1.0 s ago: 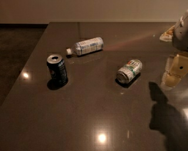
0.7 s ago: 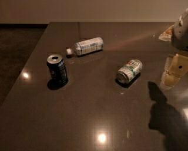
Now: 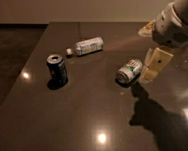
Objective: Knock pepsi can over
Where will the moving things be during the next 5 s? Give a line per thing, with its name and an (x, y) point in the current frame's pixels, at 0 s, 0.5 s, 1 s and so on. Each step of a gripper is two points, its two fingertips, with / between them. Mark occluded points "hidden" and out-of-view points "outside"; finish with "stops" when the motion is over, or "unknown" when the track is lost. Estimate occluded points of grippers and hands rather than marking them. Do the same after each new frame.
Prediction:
dark blue pepsi can: (58, 70) (58, 70) (58, 70) (58, 70) (58, 70) (58, 70) (58, 70) (58, 69) (61, 67) (71, 65) (84, 67)
robot gripper with yellow fingers: (143, 82)/(139, 33) (115, 81)/(113, 33) (92, 81)/(92, 36) (76, 82)/(79, 40) (64, 84)/(69, 45) (56, 87)/(62, 50) (53, 83)/(59, 57) (53, 78)/(58, 61) (57, 74)/(60, 58) (69, 73)/(70, 57) (83, 74)/(83, 58)

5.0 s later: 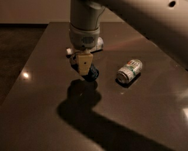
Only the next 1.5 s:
dark blue pepsi can: (84, 67) (87, 66) (90, 67) (92, 66)
robot gripper with yellow fingers: (83, 74)/(83, 58) (86, 73)/(86, 59) (88, 73)/(88, 59) (90, 75)/(89, 61)

